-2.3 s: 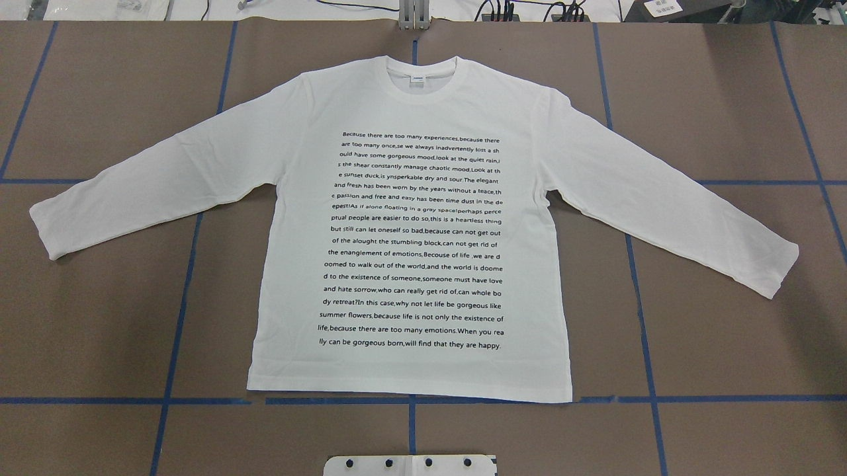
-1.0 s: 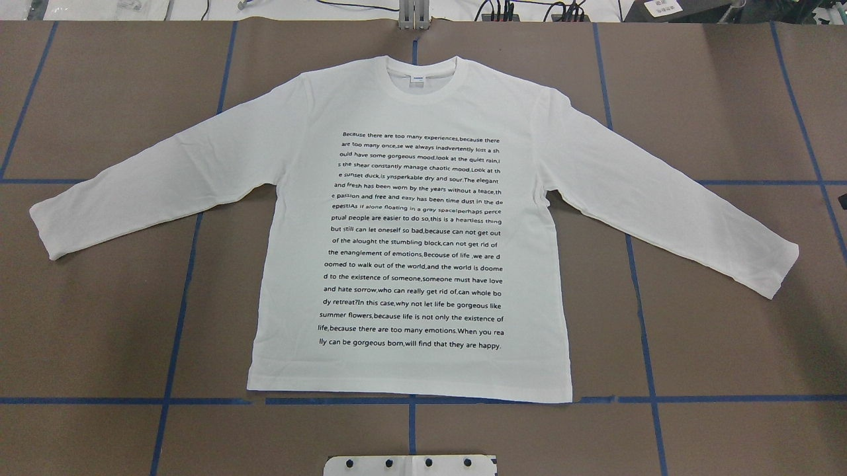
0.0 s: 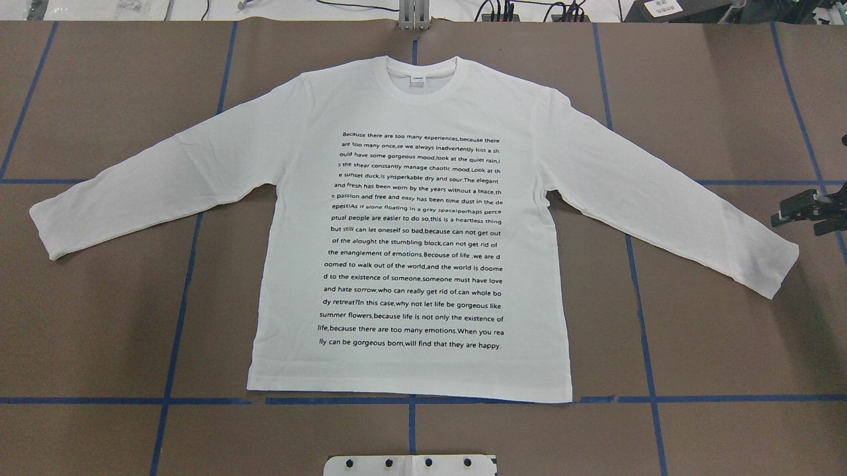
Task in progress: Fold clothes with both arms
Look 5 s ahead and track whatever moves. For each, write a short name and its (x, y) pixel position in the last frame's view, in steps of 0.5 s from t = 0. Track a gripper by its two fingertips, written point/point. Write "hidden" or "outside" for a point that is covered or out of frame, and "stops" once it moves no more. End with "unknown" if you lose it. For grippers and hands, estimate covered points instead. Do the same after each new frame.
white long-sleeve printed shirt: (413, 225) (413, 225) (413, 225) (413, 225) (409, 224) (401, 223) (389, 222) (378, 223) stops
robot's right gripper: (776, 228)/(816, 238) (775, 243)/(813, 253) (778, 251)/(806, 258) (785, 255)/(786, 255) (759, 226)/(760, 226) (634, 154)/(635, 155) (486, 112)/(487, 112) (360, 138)/(361, 138) (302, 145)/(302, 146) (304, 143)/(306, 144) (272, 128)/(305, 152)

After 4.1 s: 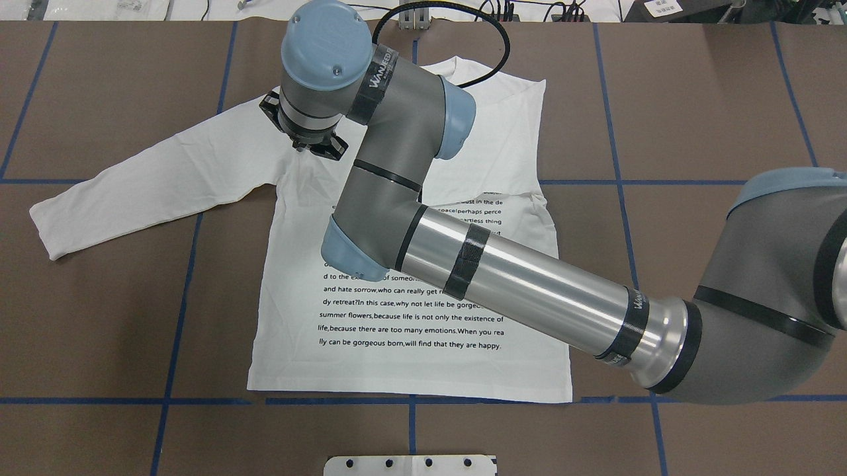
robot's left gripper: outside outside outside outside outside/(11, 177) outside/(30, 184) (15, 203)/(46, 205) (23, 209)/(45, 211) (25, 210)/(46, 212) (31, 214)/(49, 216) (45, 213)/(45, 213)
robot's right gripper: (301, 145)/(302, 146) (304, 143)/(306, 144) (266, 123)/(306, 153) (293, 107)/(339, 146) (379, 120)/(421, 159) (411, 137)/(452, 175) (417, 144)/(458, 181) (423, 148)/(464, 185) stops

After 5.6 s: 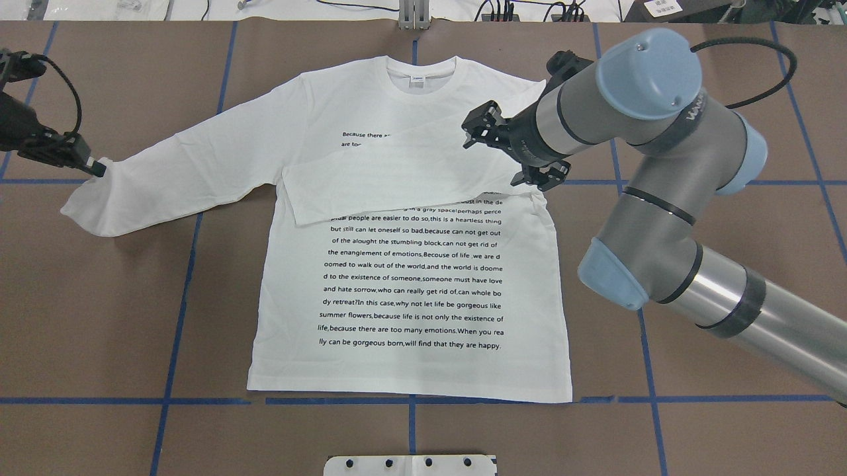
white long-sleeve printed shirt: (381, 225) (399, 228) (412, 233) stops
robot's left gripper: (97, 179)/(97, 179) (256, 157)/(257, 156) (435, 150)/(436, 149) (509, 194)/(510, 194) (531, 215)/(532, 215) (547, 202)/(548, 201) (547, 205)/(555, 202) (515, 219)/(551, 201) (407, 235)/(450, 223) (334, 234)/(375, 225) (322, 233)/(363, 225)
robot's right gripper: (466, 145)/(509, 180) (555, 143)/(600, 170) (605, 144)/(651, 168) (651, 143)/(698, 163) (661, 144)/(708, 164) (661, 144)/(708, 164) (659, 143)/(706, 163) (638, 156)/(685, 176) (556, 234)/(603, 258) (523, 321)/(567, 347) (524, 364)/(564, 394)

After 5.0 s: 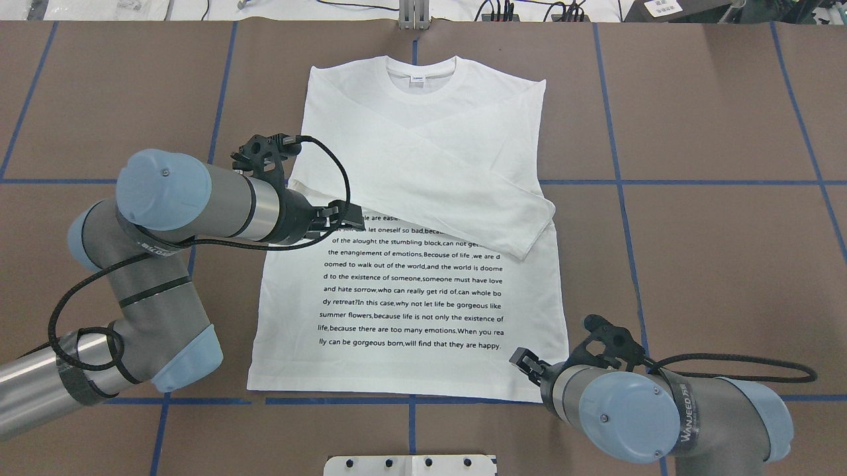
robot's left gripper: (322, 233)/(363, 225) (322, 233)/(363, 225) (323, 233)/(363, 224) (322, 233)/(363, 224) (322, 233)/(363, 224) (322, 232)/(363, 223) (293, 244)/(335, 232) (235, 308)/(281, 295) (227, 372)/(273, 356) (232, 391)/(271, 376) (240, 389)/(264, 380)
robot's right gripper: (525, 365)/(564, 395) (546, 372)/(580, 400) (550, 380)/(579, 404) (551, 386)/(579, 409) (556, 391)/(573, 405) (563, 399)/(563, 399) stops

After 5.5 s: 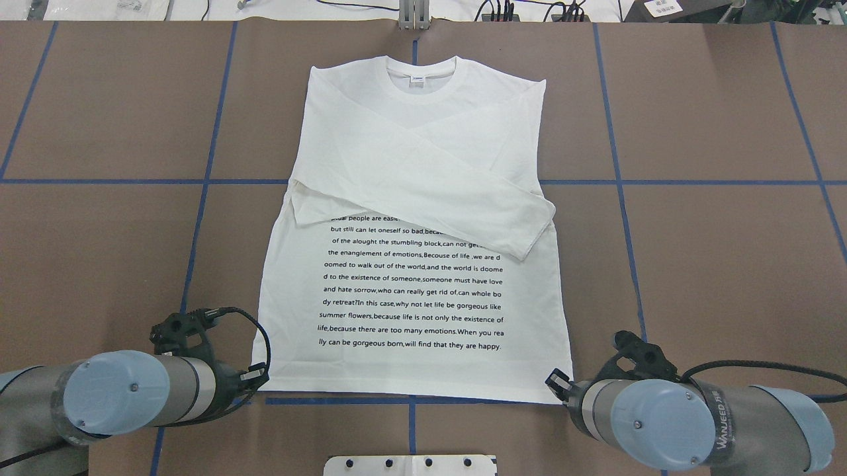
white long-sleeve printed shirt: (416, 235) (419, 244) (429, 277) (429, 280) (428, 249) (427, 217) (426, 185) (427, 180) stops
robot's left gripper: (253, 385)/(253, 385) (259, 391)/(260, 391) (274, 435)/(275, 435) (275, 443)/(276, 443) (299, 335)/(299, 335) (295, 207)/(295, 207) (274, 127)/(274, 127) (289, 103)/(289, 103) (304, 98)/(304, 98) (308, 98)/(308, 98) (305, 98)/(314, 95)
robot's right gripper: (569, 401)/(569, 401) (567, 419)/(567, 419) (587, 453)/(587, 453) (594, 437)/(594, 437) (559, 325)/(559, 325) (566, 204)/(566, 204) (582, 142)/(582, 142) (565, 120)/(565, 120) (559, 123)/(559, 123) stops

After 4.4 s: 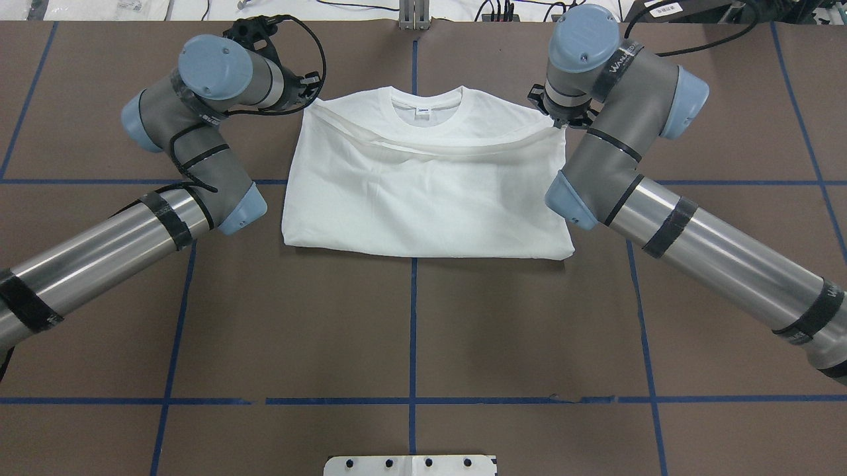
white long-sleeve printed shirt: (429, 176) (428, 177) (427, 177) (427, 177) (427, 177) (427, 177) (427, 177) (427, 177) (427, 178) (436, 184) (473, 228)
robot's left gripper: (308, 98)/(308, 98) (309, 98)/(310, 98) (299, 96)/(322, 87) (299, 93)/(323, 83) (297, 94)/(321, 85) (294, 96)/(318, 86) (292, 98)/(316, 88) (293, 97)/(316, 88) (294, 97)/(317, 87) (293, 97)/(316, 88) (300, 98)/(324, 88)
robot's right gripper: (559, 124)/(559, 124) (558, 122)/(558, 122) (560, 100)/(576, 109) (573, 146)/(591, 159) (551, 227)/(574, 248) (552, 250)/(576, 272) (558, 241)/(578, 264) (559, 241)/(575, 262) (563, 251)/(564, 251) (582, 262)/(583, 262) (607, 343)/(607, 344)

